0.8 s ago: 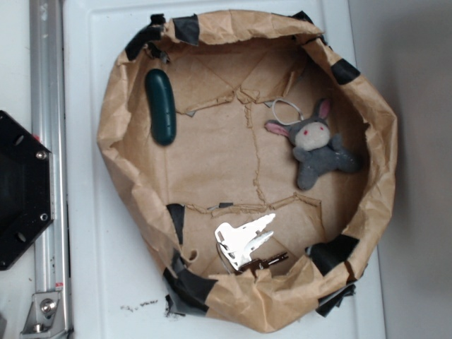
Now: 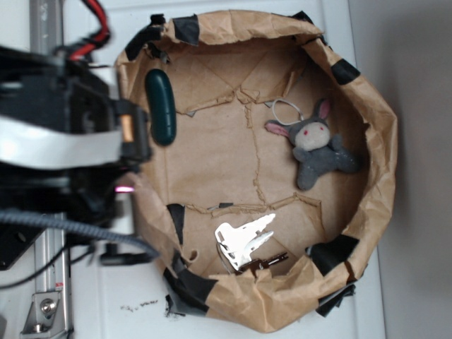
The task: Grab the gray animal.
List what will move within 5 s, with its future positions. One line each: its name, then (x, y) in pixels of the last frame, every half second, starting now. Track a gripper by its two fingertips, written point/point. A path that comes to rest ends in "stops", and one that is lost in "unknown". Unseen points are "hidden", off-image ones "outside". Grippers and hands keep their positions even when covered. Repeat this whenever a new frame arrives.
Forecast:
gray plush bunny: (316, 147) (316, 147) (316, 147) (316, 147) (328, 150) (327, 145) (316, 136) hidden hidden (216, 164) (216, 164)
black robot gripper: (112, 85)/(123, 208) (183, 84)/(181, 194) (255, 84)/(239, 180) (297, 93)/(269, 178) (325, 104)/(294, 179) (329, 110)/(305, 168) (316, 114)/(304, 150) (277, 104)/(269, 159) (259, 94)/(249, 178) (208, 106)/(242, 172) (187, 119)/(242, 172)

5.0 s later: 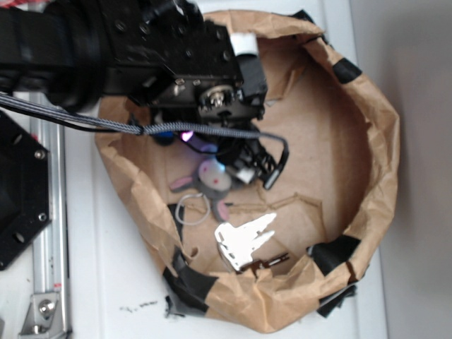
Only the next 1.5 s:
gray plush bunny: (216, 164) (235, 157) (254, 150) (270, 144)
green toy cucumber: (161, 107) (164, 102) (168, 97) (170, 93)
black robot gripper: (187, 119)/(242, 172) (211, 117)/(262, 175) (235, 116)/(282, 177) (254, 114)/(298, 179)

